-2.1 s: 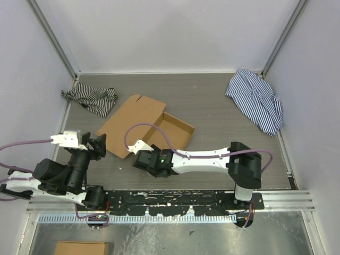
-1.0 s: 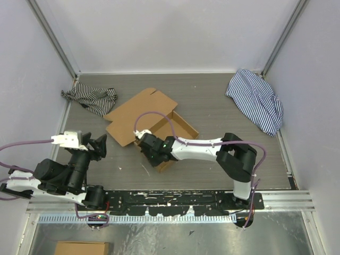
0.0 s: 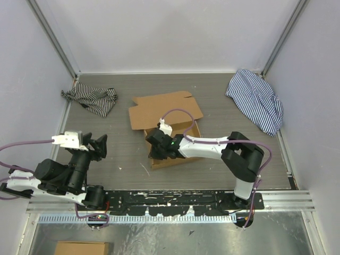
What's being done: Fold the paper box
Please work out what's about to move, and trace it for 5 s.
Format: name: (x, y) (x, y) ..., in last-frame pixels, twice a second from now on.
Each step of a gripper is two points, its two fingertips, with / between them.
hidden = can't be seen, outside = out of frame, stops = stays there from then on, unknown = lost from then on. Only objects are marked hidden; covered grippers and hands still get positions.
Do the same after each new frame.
robot's left gripper: (92, 133)/(105, 134) (92, 134)/(106, 135) (102, 134)/(115, 136) (119, 117)/(134, 118) (125, 141)/(137, 141) (129, 145)/(141, 146) (132, 143)/(140, 144) (139, 143)/(139, 143) (134, 144)/(139, 145) (137, 145)/(137, 145) (129, 149)/(138, 149)
robot's right gripper: (150, 157)/(151, 157) (134, 141)/(145, 144) (182, 127)/(201, 133) (189, 129)/(205, 132) (185, 145)/(198, 147) (185, 148)/(192, 149) (193, 145)/(194, 145) (193, 143)/(194, 143) (193, 143)/(194, 143) (192, 142)/(192, 142) (191, 141)/(199, 141)

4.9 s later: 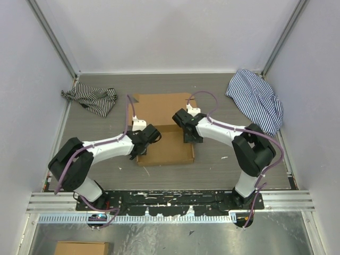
brown cardboard box: (164, 129) (164, 129) (164, 129) (164, 129) (164, 129) (163, 129) (161, 130) (161, 134) (161, 137) (161, 140) (161, 142)
robot's left gripper: (130, 149)/(138, 149) (127, 142)/(137, 142) (108, 125)/(123, 120) (116, 120)/(128, 114) (119, 121)/(130, 115) (121, 119)/(132, 114) (124, 119)/(132, 114) (127, 117)/(133, 113) (133, 116)/(140, 113) (137, 118)/(144, 116) (139, 119)/(146, 117)
robot's right gripper: (191, 141)/(198, 141) (189, 129)/(197, 129) (198, 112)/(216, 116) (197, 103)/(212, 109) (193, 108)/(207, 112) (190, 109)/(199, 113) (189, 111)/(193, 113) (191, 109)/(193, 110) (186, 111)/(188, 111) (183, 115)/(185, 115) (176, 118)/(184, 117)

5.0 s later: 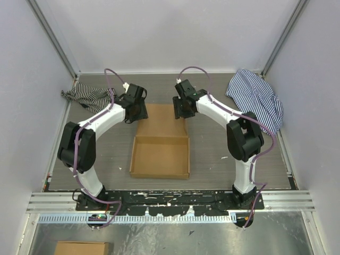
brown cardboard box: (161, 142) (162, 144) (165, 135) (187, 130) (188, 131) (191, 143) (192, 149) (192, 150) (190, 152) (185, 149) (178, 143)
robot's left gripper: (139, 119)/(146, 117) (143, 121)/(150, 119) (146, 124)/(153, 123) (146, 125)/(154, 124) (142, 119)/(150, 118) (140, 115)/(149, 114) (142, 125)/(152, 125) (145, 130)/(155, 130) (150, 132)/(159, 132) (154, 134)/(159, 134) (152, 122)/(153, 122)
robot's right gripper: (176, 118)/(184, 117) (174, 123)/(182, 121) (175, 126)/(182, 124) (170, 127)/(178, 126) (182, 123)/(190, 122) (194, 151)/(202, 151) (204, 127)/(223, 130) (217, 120)/(234, 125) (215, 132)/(220, 134) (212, 130)/(212, 131) (206, 123)/(206, 123)

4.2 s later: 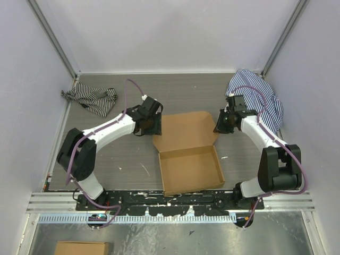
brown cardboard box: (189, 152) (182, 146) (175, 140) (169, 133) (172, 120) (173, 117) (174, 118) (169, 120) (173, 113) (175, 113) (174, 117)
robot's left gripper: (152, 134)/(160, 133) (154, 129)/(155, 129) (146, 120)/(146, 120) (141, 118)/(141, 118) (140, 110)/(140, 110) (142, 109)/(142, 109) (143, 110)/(143, 110) (139, 109)/(148, 110) (124, 95)/(140, 95) (132, 92)/(147, 95) (129, 89)/(141, 90)
robot's right gripper: (214, 131)/(215, 132) (208, 128)/(208, 128) (201, 120)/(201, 120) (197, 110)/(207, 110) (201, 103)/(214, 103) (207, 96)/(219, 96) (198, 94)/(206, 93) (197, 96)/(197, 96) (203, 92)/(204, 92) (206, 99)/(207, 98) (206, 98)/(206, 98)

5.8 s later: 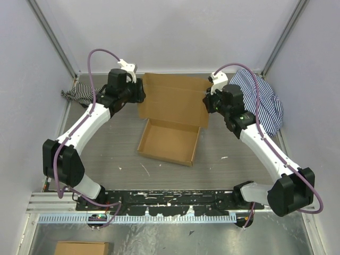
brown cardboard box: (172, 118) (170, 119) (169, 118) (168, 115) (166, 125) (167, 131) (168, 124) (170, 124) (171, 125) (172, 127) (171, 129)
robot's left gripper: (135, 94)/(145, 95) (137, 89)/(144, 90) (142, 89)/(142, 89) (139, 90)/(139, 90) (141, 100)/(141, 100) (137, 108)/(137, 108) (134, 106)/(134, 106) (138, 105)/(138, 105) (139, 105)/(139, 105) (138, 110)/(138, 110) (139, 116)/(139, 116)
robot's right gripper: (204, 100)/(204, 100) (202, 101)/(202, 101) (199, 97)/(199, 97) (198, 94)/(199, 94) (199, 106)/(200, 106) (198, 113)/(198, 113) (190, 104)/(198, 103) (201, 106)/(213, 105) (220, 115)/(221, 116) (198, 123)/(199, 123) (199, 126)/(200, 127)

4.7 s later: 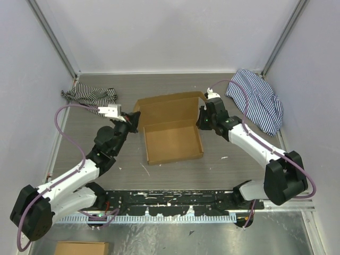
robot's right gripper: (197, 124)/(198, 124) (201, 128)/(202, 129) (221, 124)/(222, 124) (204, 124)/(205, 124) (196, 125)/(197, 125) (200, 128)/(204, 128) (200, 102)/(216, 98) (188, 107)/(199, 98) (189, 99)/(202, 87) (185, 102)/(195, 88) (184, 103)/(187, 97)

